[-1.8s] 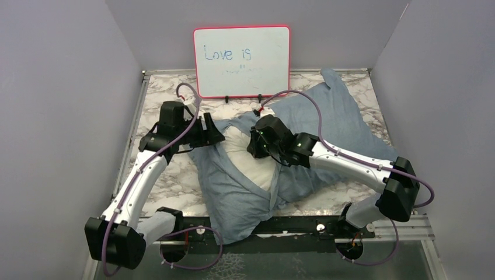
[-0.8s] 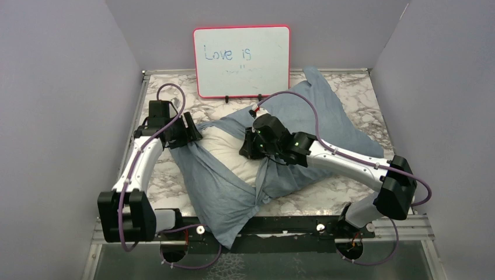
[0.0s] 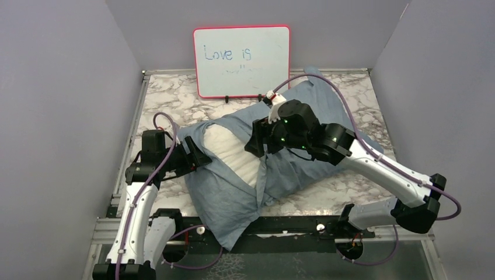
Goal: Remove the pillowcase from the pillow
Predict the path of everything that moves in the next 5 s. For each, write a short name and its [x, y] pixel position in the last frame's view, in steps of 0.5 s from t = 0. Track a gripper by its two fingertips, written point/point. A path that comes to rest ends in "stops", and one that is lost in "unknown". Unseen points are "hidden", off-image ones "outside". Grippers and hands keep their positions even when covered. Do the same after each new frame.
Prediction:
white pillow: [272, 151] [286, 149] [298, 144] stops
blue pillowcase: [273, 155] [288, 153] [299, 147] [298, 147] stops
robot's left gripper: [198, 166]/[211, 159] [228, 162]/[230, 161] [221, 135]/[225, 134] [209, 149]/[223, 144] [215, 154]/[228, 148] [228, 150]/[240, 145] [238, 153]/[243, 152] [237, 154]/[237, 154] [236, 157]/[236, 157] [218, 162]/[218, 162] [214, 171]/[214, 171]
robot's right gripper: [245, 148]/[259, 141] [270, 151]/[272, 151] [264, 152]/[276, 148] [247, 160]/[257, 153] [245, 171]/[254, 164] [243, 182]/[249, 176] [240, 185]/[245, 179] [247, 159]/[260, 152] [246, 158]/[268, 150] [252, 155]/[271, 151] [250, 153]/[269, 150]

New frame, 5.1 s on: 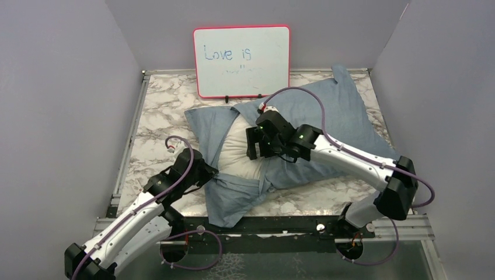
white pillow: [295, 142] [295, 142] [295, 143] [295, 143] [297, 141] [304, 130] [298, 141] [292, 153] [286, 162] stops
blue pillowcase: [294, 145] [294, 145] [293, 145] [293, 145] [294, 143] [301, 133] [297, 144] [291, 156] [287, 166] stops
robot's left gripper: [216, 171]/[216, 171] [217, 172]/[217, 172] [218, 174]/[218, 174] [218, 182]/[228, 176] [228, 183]/[228, 183] [229, 177]/[229, 177] [225, 179]/[225, 179] [214, 172]/[225, 166] [218, 166]/[230, 162] [218, 166]/[223, 164] [220, 167]/[223, 166]
robot's right gripper: [249, 153]/[268, 149] [230, 163]/[245, 149] [233, 170]/[253, 165] [239, 163]/[240, 163] [240, 156]/[241, 156] [258, 134]/[259, 134] [262, 128]/[263, 128] [258, 169]/[259, 168] [242, 207]/[246, 201] [228, 165]/[245, 153] [244, 156]/[248, 154]

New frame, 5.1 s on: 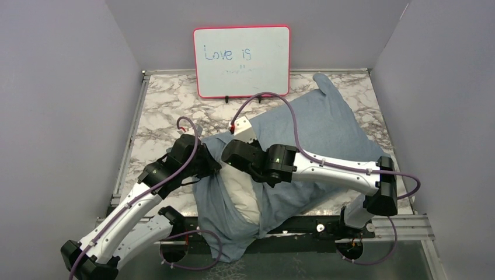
robot's left gripper: [219, 166]/[220, 166] [202, 161]/[202, 161] [204, 150]/[204, 150] [214, 148]/[214, 148] [214, 149]/[214, 149] [210, 150]/[214, 149] [207, 141]/[208, 141] [196, 139]/[196, 139] [199, 149]/[199, 149] [201, 153]/[201, 153] [202, 158]/[202, 158]
robot's right gripper: [247, 153]/[249, 152] [272, 141]/[272, 141] [274, 148]/[274, 148] [245, 145]/[258, 135] [217, 149]/[231, 136] [228, 157]/[228, 157] [229, 160]/[229, 160] [234, 163]/[234, 163] [238, 168]/[238, 168] [237, 164]/[238, 163] [221, 169]/[229, 157]

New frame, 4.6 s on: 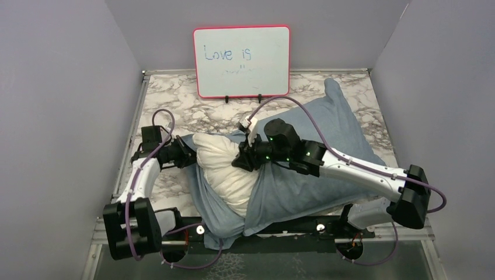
white pillow: [283, 166] [283, 166] [283, 166] [282, 165] [280, 153] [281, 139] [284, 136] stops
blue pillowcase: [287, 169] [287, 169] [287, 169] [286, 168] [283, 157] [284, 145] [287, 142] stops
robot's left gripper: [202, 156]/[202, 156] [202, 158]/[202, 157] [201, 158]/[202, 157] [201, 158]/[202, 157] [205, 160]/[206, 158] [213, 147]/[215, 145] [207, 135]/[215, 128] [198, 158]/[209, 149] [216, 170]/[225, 164] [228, 170]/[228, 170] [224, 178]/[224, 178]
robot's right gripper: [232, 164]/[235, 159] [220, 168]/[230, 155] [292, 163]/[316, 162] [302, 174]/[320, 178] [294, 132]/[311, 137] [290, 124]/[309, 126] [264, 147]/[276, 139] [235, 161]/[254, 147] [241, 154]/[248, 152] [246, 150]/[248, 149] [247, 148]/[248, 148]

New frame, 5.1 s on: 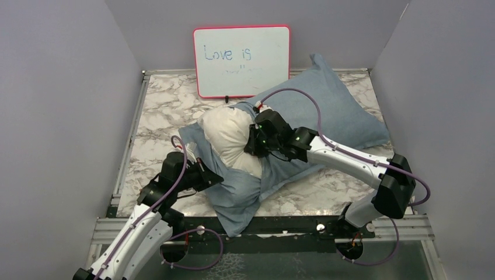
robot's left gripper: [223, 179]/[223, 179] [223, 169]/[231, 163] [226, 171]/[231, 168] [227, 173]/[227, 173] [229, 179]/[229, 179] [237, 182]/[237, 182] [234, 182]/[235, 182] [228, 169]/[240, 165] [225, 157]/[241, 151] [240, 156]/[240, 156] [242, 155]/[242, 155]
robot's right gripper: [246, 149]/[247, 148] [244, 153]/[244, 152] [244, 152]/[245, 152] [245, 144]/[245, 144] [242, 147]/[242, 147] [242, 139]/[242, 139] [240, 136]/[240, 136] [247, 153]/[247, 153] [247, 153]/[247, 153] [251, 165]/[255, 163] [244, 195]/[251, 187]

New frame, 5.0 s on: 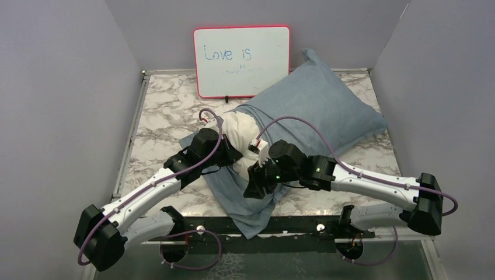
white pillow: [284, 130] [284, 130] [287, 131] [292, 128] [291, 131] [288, 133] [287, 137] [287, 138] [288, 139] [291, 139] [293, 140]
blue pillowcase: [288, 135] [288, 135] [289, 137] [296, 134] [295, 136] [293, 138] [292, 141] [292, 142] [293, 143] stops
robot's left gripper: [242, 155]/[242, 155] [241, 156]/[241, 156] [244, 155]/[244, 155] [232, 136]/[232, 136] [231, 143]/[231, 143] [230, 147]/[230, 147] [229, 154]/[231, 153] [220, 167]/[232, 161] [236, 170]/[239, 170] [247, 158]/[247, 158] [241, 150]/[241, 150]
robot's right gripper: [244, 195]/[251, 187] [246, 195]/[251, 190] [243, 213]/[245, 209] [259, 240]/[260, 237] [238, 208]/[246, 196] [232, 194]/[242, 186] [232, 210]/[234, 206] [232, 208]/[235, 205] [232, 210]/[235, 207] [232, 220]/[234, 213] [233, 220]/[235, 214]

